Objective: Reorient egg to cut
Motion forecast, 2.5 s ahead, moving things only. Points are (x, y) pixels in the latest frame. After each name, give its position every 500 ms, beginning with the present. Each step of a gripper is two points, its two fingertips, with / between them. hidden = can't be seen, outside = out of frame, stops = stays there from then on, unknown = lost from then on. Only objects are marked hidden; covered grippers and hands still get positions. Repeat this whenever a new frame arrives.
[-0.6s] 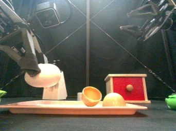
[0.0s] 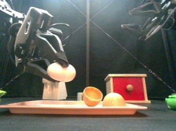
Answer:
white toy egg: (61, 72) (55, 68) (40, 79) (36, 86) (37, 95) (34, 97)
orange hollow eggshell half: (93, 97) (93, 97) (95, 97) (98, 97) stops
left gripper: (66, 66)/(59, 81) (63, 63)/(51, 77) (51, 73)/(34, 89) (48, 81)/(29, 97) (50, 78)/(25, 101) (51, 71)/(25, 93)

